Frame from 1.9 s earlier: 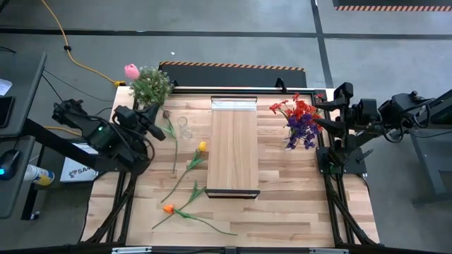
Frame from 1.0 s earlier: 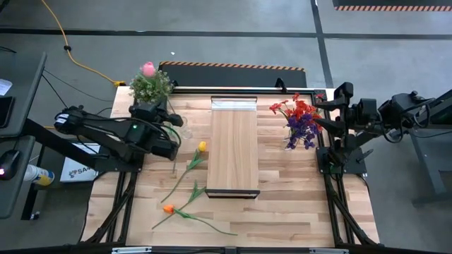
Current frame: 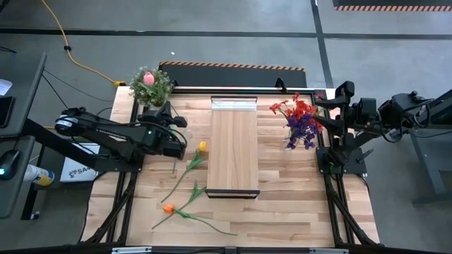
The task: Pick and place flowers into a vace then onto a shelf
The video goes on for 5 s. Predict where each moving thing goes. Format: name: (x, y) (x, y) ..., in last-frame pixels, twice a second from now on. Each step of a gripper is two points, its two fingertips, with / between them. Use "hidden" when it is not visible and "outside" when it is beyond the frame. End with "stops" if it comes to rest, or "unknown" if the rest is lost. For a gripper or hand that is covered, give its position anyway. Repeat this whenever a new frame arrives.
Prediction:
pink tulip: (159, 95) (160, 98) (166, 99) (167, 101) (169, 102) (173, 111) (178, 120) (177, 121) stops
robot's left gripper: (169, 102)/(169, 102) (171, 106)/(171, 106) (175, 108)/(176, 108) (177, 110)/(178, 110) (178, 112)/(179, 112) (177, 113)/(183, 114) (176, 113)/(186, 114) (176, 113)/(186, 116) (172, 112)/(180, 116) (171, 113)/(179, 118) (168, 117)/(176, 123)

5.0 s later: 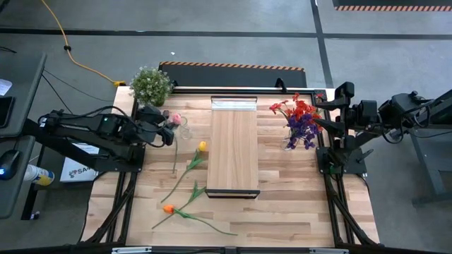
robot's left gripper: (168, 117)/(176, 123) (163, 117)/(170, 121) (159, 116)/(165, 120) (157, 134)/(163, 138) (153, 141)/(161, 143) (153, 146)/(162, 148) (163, 153)/(171, 154) (170, 150)/(178, 150) (173, 151)/(181, 152) (173, 154)/(182, 155) (172, 155)/(178, 155)

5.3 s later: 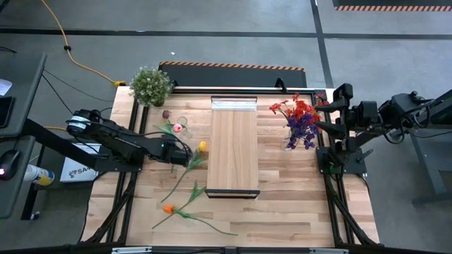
dark purple tulip: (169, 138) (165, 139) (159, 141) (158, 141) (158, 142) (158, 142) (164, 150) (170, 155) (177, 162) (193, 158) (202, 135)
robot's left gripper: (173, 156)/(174, 156) (172, 156)/(172, 156) (166, 157)/(166, 157) (156, 155)/(156, 155) (160, 157)/(160, 157) (160, 163)/(160, 163) (159, 173)/(159, 173) (161, 179)/(161, 179) (164, 186)/(165, 186) (180, 187)/(180, 187) (191, 167)/(191, 167)

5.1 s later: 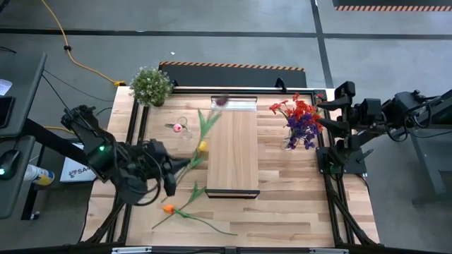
dark purple tulip: (203, 130) (189, 98) (174, 67) (167, 47) (171, 43) (186, 29) (202, 14) (206, 16) (205, 27) (199, 47) (195, 65)
robot's left gripper: (190, 159)/(190, 159) (173, 123)/(173, 124) (170, 98)/(170, 98) (172, 81)/(172, 81) (175, 76)/(176, 76) (195, 58)/(195, 58) (199, 48)/(199, 48) (202, 47)/(202, 47) (198, 59)/(198, 59) (183, 76)/(183, 76) (191, 94)/(191, 94)
robot's right gripper: (314, 120)/(314, 106) (314, 120)/(314, 106) (313, 121)/(313, 107) (311, 124)/(311, 110) (309, 122)/(310, 108) (308, 113)/(311, 100) (308, 104)/(314, 92) (310, 101)/(316, 89) (311, 100)/(316, 88) (313, 96)/(318, 85) (306, 101)/(312, 90)

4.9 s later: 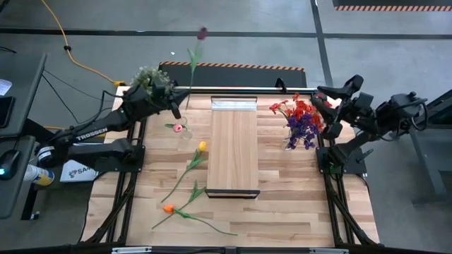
dark purple tulip: (194, 62) (196, 75) (186, 75) (182, 72) (177, 68) (172, 63) (169, 62) (178, 69) (186, 76) stops
robot's left gripper: (190, 91)/(190, 91) (190, 101)/(190, 101) (184, 104)/(184, 104) (182, 101)/(182, 101) (175, 92)/(175, 92) (173, 92)/(173, 92) (173, 90)/(173, 90) (181, 96)/(181, 96) (185, 102)/(186, 102) stops
robot's right gripper: (308, 100)/(313, 88) (305, 102)/(310, 91) (305, 102)/(310, 90) (306, 101)/(311, 90) (306, 102)/(311, 90) (304, 103)/(309, 91) (304, 103)/(309, 91) (302, 104)/(308, 92) stops

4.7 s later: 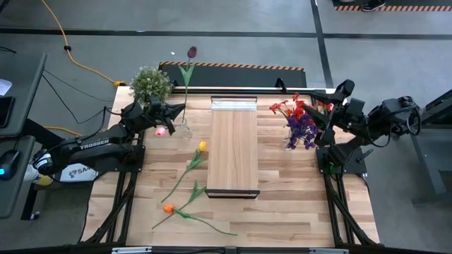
dark purple tulip: (186, 80) (186, 79) (187, 80) (188, 81) (189, 82) (192, 84) (198, 86) (194, 80) (182, 66) (172, 44) (171, 39)
robot's left gripper: (185, 106)/(185, 106) (185, 105)/(185, 105) (187, 105)/(187, 105) (188, 107)/(188, 107) (188, 107)/(188, 108) (188, 108)/(189, 109) (188, 109)/(189, 110) (186, 103)/(187, 104) (178, 94)/(178, 94) (170, 80)/(170, 80) (163, 75)/(163, 75)
robot's right gripper: (301, 105)/(306, 94) (301, 105)/(306, 93) (296, 109)/(302, 97) (294, 110)/(300, 98) (294, 110)/(300, 98) (293, 111)/(299, 99) (288, 116)/(293, 104) (289, 113)/(295, 101) (292, 110)/(298, 98) (296, 106)/(302, 94) (299, 103)/(305, 91)

